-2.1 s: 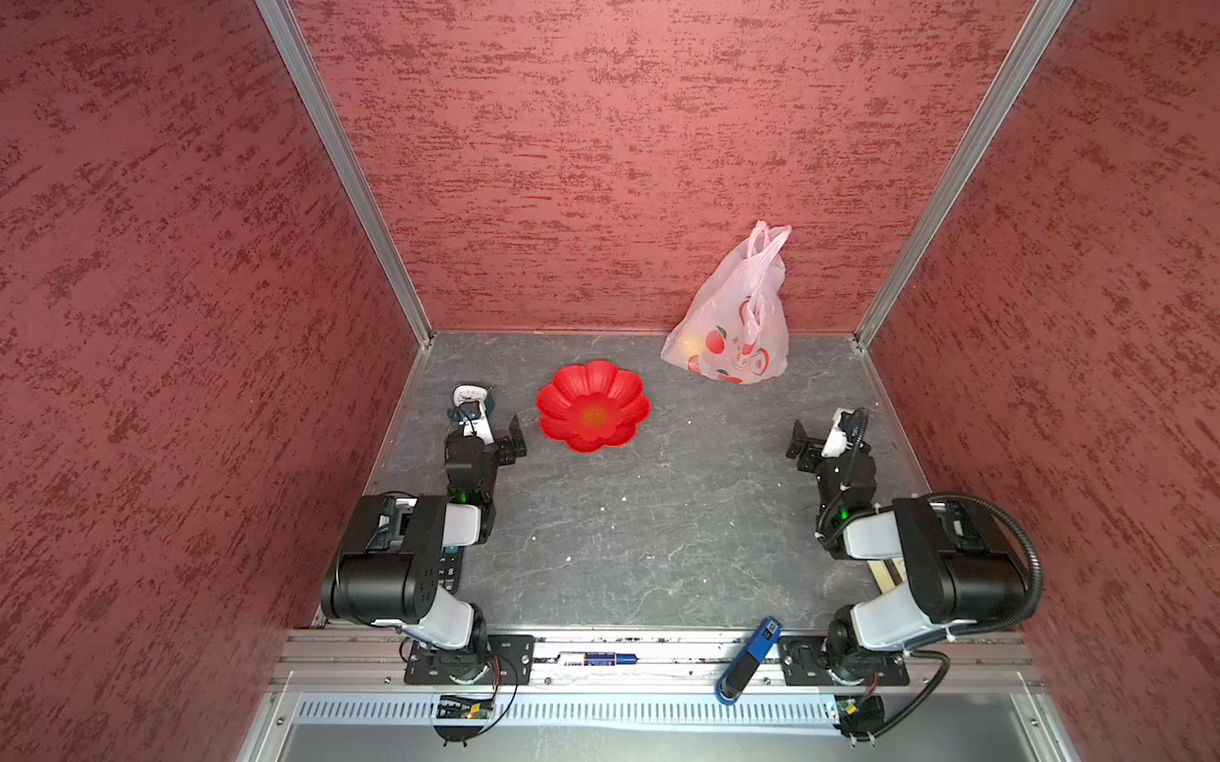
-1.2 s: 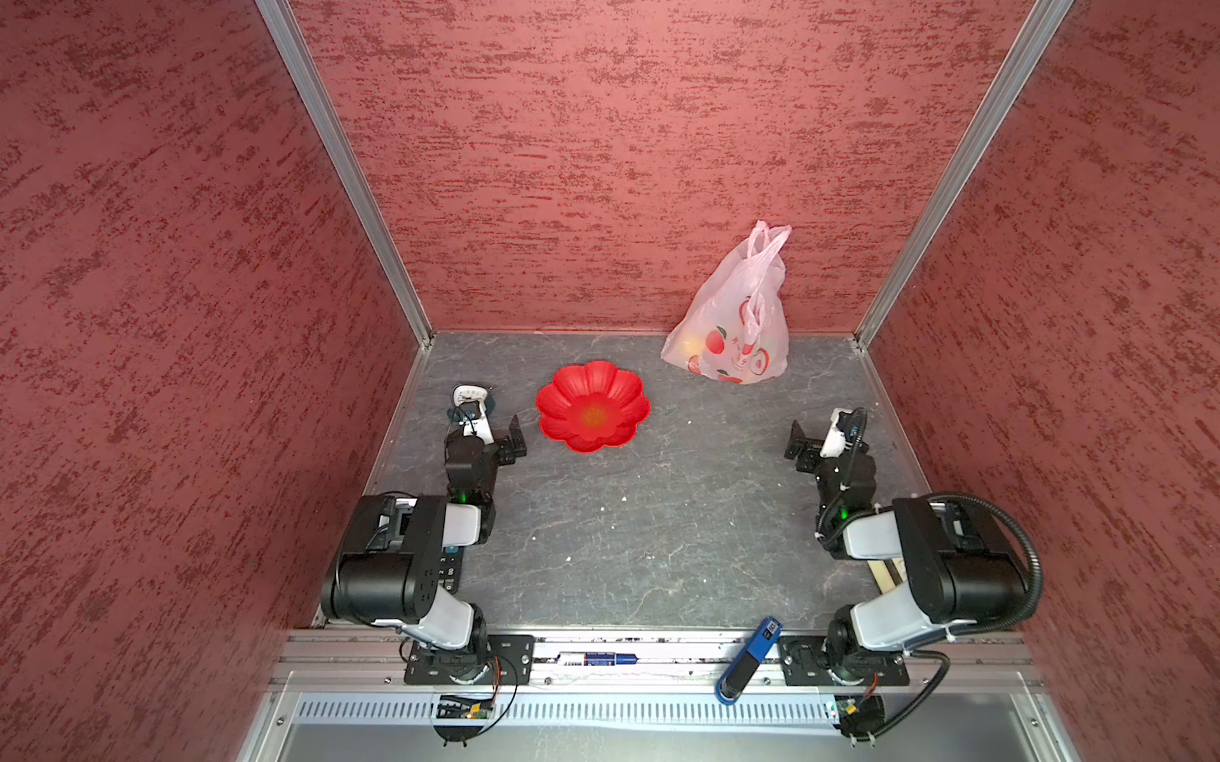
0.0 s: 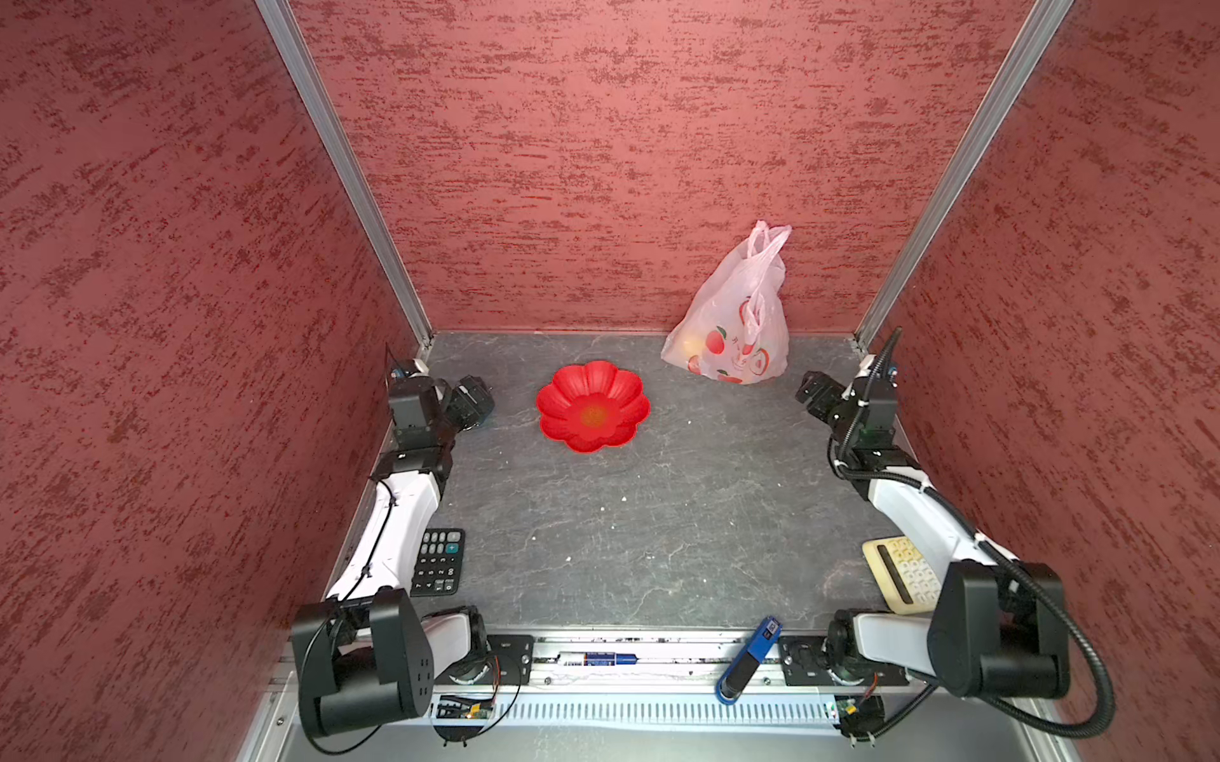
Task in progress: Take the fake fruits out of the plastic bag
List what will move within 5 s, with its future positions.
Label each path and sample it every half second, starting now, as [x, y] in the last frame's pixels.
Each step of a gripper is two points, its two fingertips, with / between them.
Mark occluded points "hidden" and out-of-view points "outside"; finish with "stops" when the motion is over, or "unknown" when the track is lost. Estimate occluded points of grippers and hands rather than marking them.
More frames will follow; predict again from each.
red flower-shaped bowl: [593, 404] [593, 404] [593, 404] [593, 404] [592, 404] [589, 404] [590, 405] [620, 421] [693, 454] [743, 488] [754, 496]
robot's left gripper: [443, 406]/[481, 381] [489, 390]/[532, 373] [508, 414]/[557, 410] [507, 413]/[557, 410] [509, 413]/[559, 411] stops
robot's right gripper: [804, 373]/[842, 395] [672, 399]/[709, 410] [606, 422]/[630, 430] [607, 425]/[629, 433] [617, 421]/[640, 429] [624, 434]/[643, 440] [624, 432]/[633, 436] [646, 439]/[647, 439] [756, 492]/[757, 493] [788, 536]/[789, 537] [788, 535]/[802, 550]

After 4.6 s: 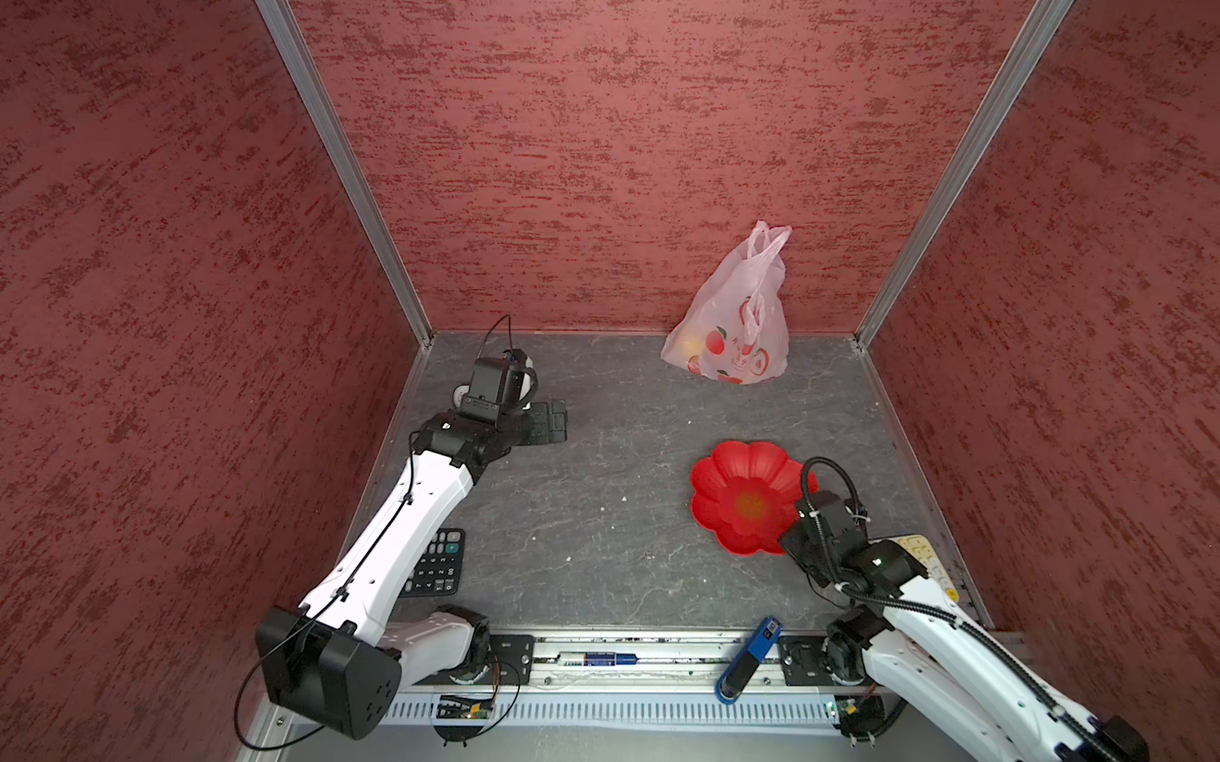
pink plastic bag: [732, 318] [732, 318] [732, 318] [732, 318] [732, 318] [712, 321] [632, 375] [570, 427] [566, 436] [572, 435] [577, 435]
robot's left gripper: [516, 418]/[565, 416] [516, 418]/[565, 416] [519, 405]/[568, 402] [516, 412]/[565, 408] [508, 412]/[556, 406] [481, 422]/[527, 402] [463, 441]/[505, 413] [464, 441]/[504, 412] [516, 434]/[560, 423] [559, 425]/[593, 427] [555, 417]/[555, 417]
robot's right gripper: [789, 540]/[790, 540] [791, 529]/[808, 548] [765, 417]/[799, 431] [738, 330]/[775, 338] [747, 324]/[756, 325] [686, 328]/[686, 328] [575, 387]/[575, 387] [564, 472]/[577, 459] [582, 472]/[606, 453] [620, 450]/[648, 435] [624, 447]/[652, 435]

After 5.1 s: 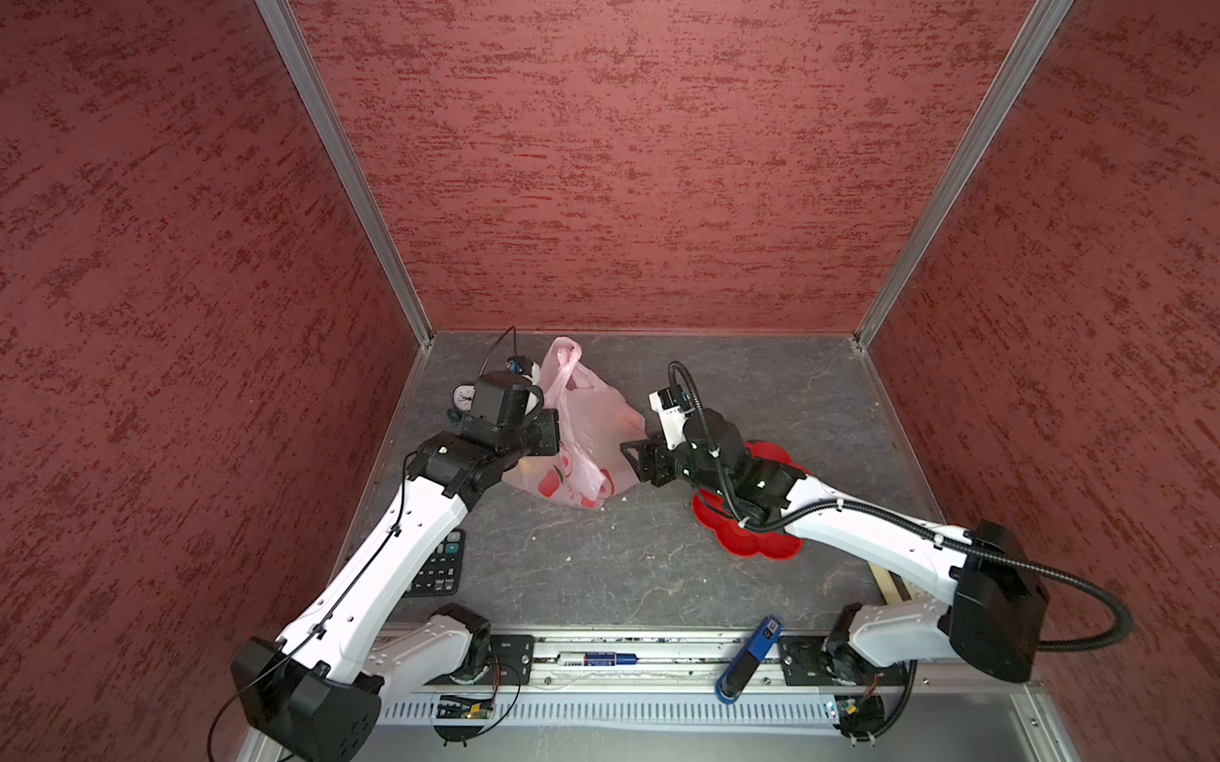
pink plastic bag: [578, 434] [577, 438] [576, 441] [571, 440] [570, 434] [571, 410] [568, 368] [573, 391] [580, 424] [586, 446] [590, 459]
yellow fake banana: hidden hidden hidden hidden hidden hidden [564, 354] [574, 396] [580, 424] [583, 442] [585, 453]
green fake fruit: hidden hidden hidden hidden hidden hidden hidden [600, 396] [604, 408] [609, 422] [612, 431]
robot's left gripper: [551, 421]/[551, 421] [531, 446]/[531, 446] [535, 447]/[535, 447] [534, 451]/[534, 451] [507, 435]/[507, 435] [520, 403]/[520, 403] [522, 303]/[522, 303] [533, 386]/[533, 386] [532, 514]/[533, 513] [485, 505]/[523, 480] [518, 444]/[570, 434]
robot's right gripper: [621, 446]/[649, 434] [580, 431]/[611, 418] [545, 445]/[577, 432] [558, 422]/[573, 420] [620, 407]/[621, 407] [617, 377]/[618, 377] [597, 313]/[597, 313] [615, 391]/[616, 391] [642, 488]/[642, 488] stops

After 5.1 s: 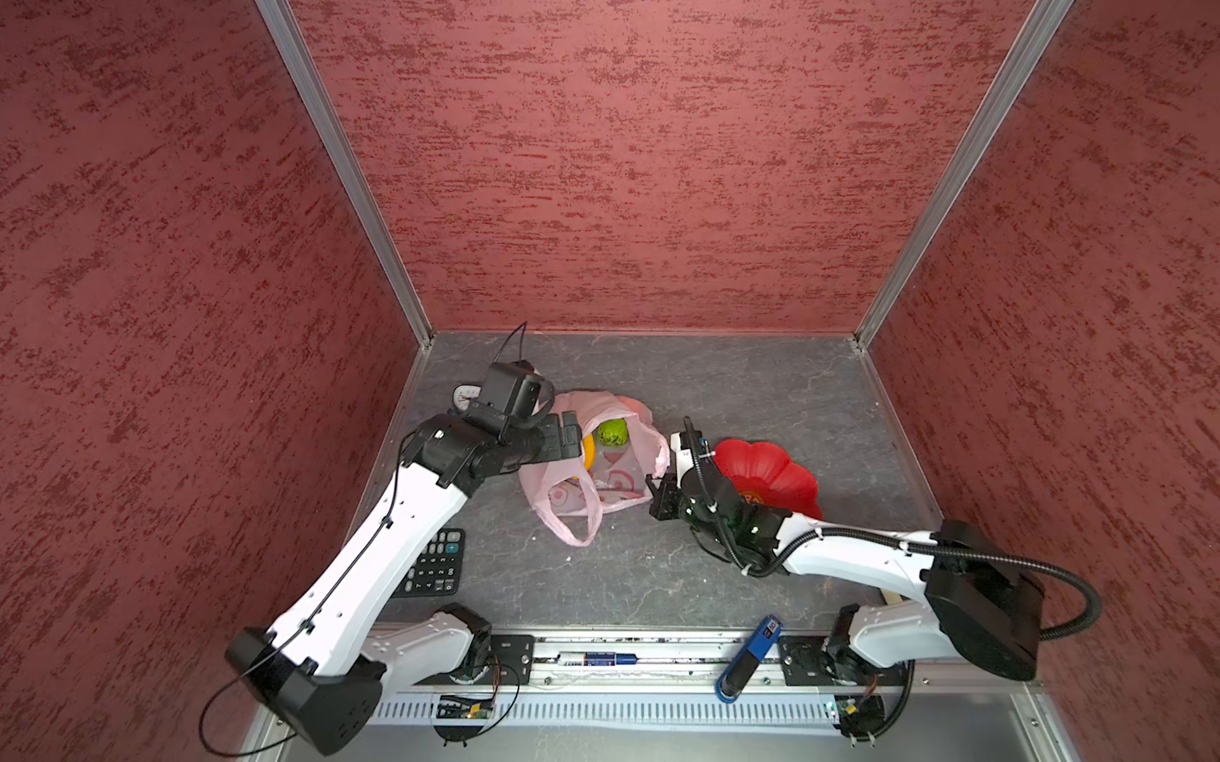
robot's left gripper: [528, 440]/[579, 433] [559, 460]/[601, 462] [564, 465]/[600, 471] [561, 471]/[563, 471] [539, 472]/[539, 471] [554, 458]/[555, 458] [553, 442]/[553, 442] [543, 440]/[543, 440] [544, 469]/[544, 469] [544, 478]/[545, 478] [546, 479]/[546, 479]
robot's right gripper: [646, 479]/[646, 479] [643, 479]/[643, 479] [641, 475]/[642, 475] [644, 476]/[644, 476] [654, 491]/[656, 490] [658, 479]/[680, 474] [683, 413]/[704, 408] [591, 468]/[601, 463] [569, 488]/[588, 478] [543, 469]/[575, 457] [539, 464]/[573, 454]

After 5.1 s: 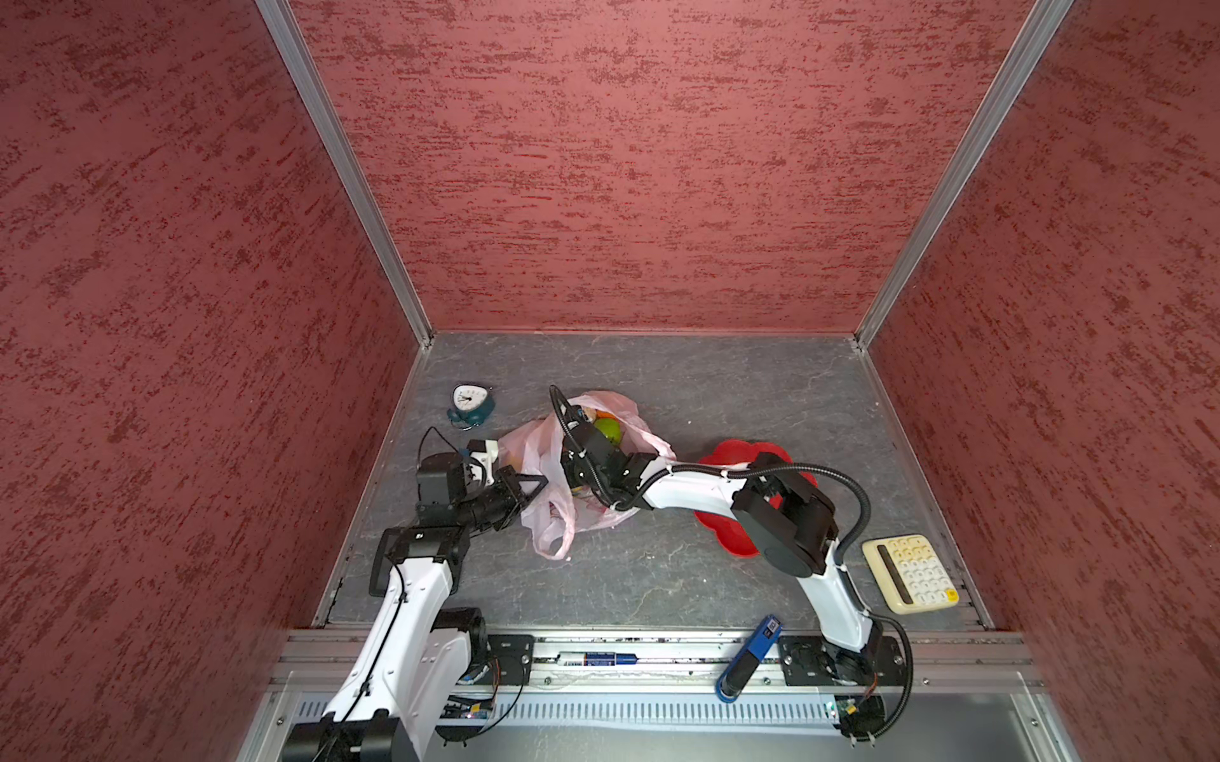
red fake apple: hidden hidden hidden hidden hidden hidden hidden hidden [602, 446] [683, 394] [730, 453]
robot's right gripper: [538, 463]/[573, 454] [544, 463]/[574, 456] [557, 456]/[570, 453] [543, 454]/[573, 446] [536, 458]/[567, 450] [540, 458]/[564, 452] [547, 456]/[571, 449] [563, 461]/[586, 453] [585, 432]/[609, 421] [679, 363]/[708, 360] [727, 454]/[755, 458]

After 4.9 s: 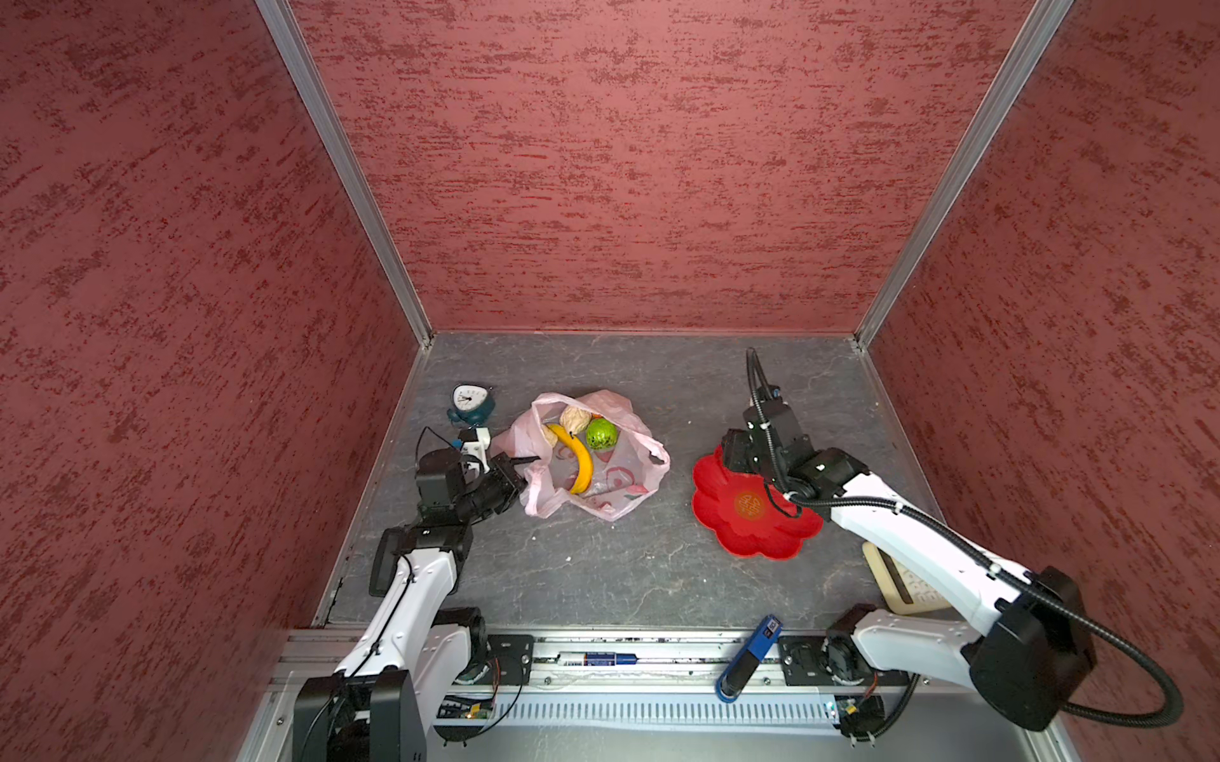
red fake apple: [730, 453] hidden hidden hidden hidden [738, 503] [738, 503] [738, 503] [738, 503] hidden hidden
robot's right gripper: [724, 441]/[752, 444] [729, 481]/[755, 486] [725, 484]/[751, 491] [722, 484]/[758, 492] [724, 428]/[756, 432] [590, 418]/[614, 404] [572, 471]/[597, 456] [578, 456]/[615, 448] [576, 433]/[614, 431] [581, 427]/[617, 428] [586, 425]/[616, 427]

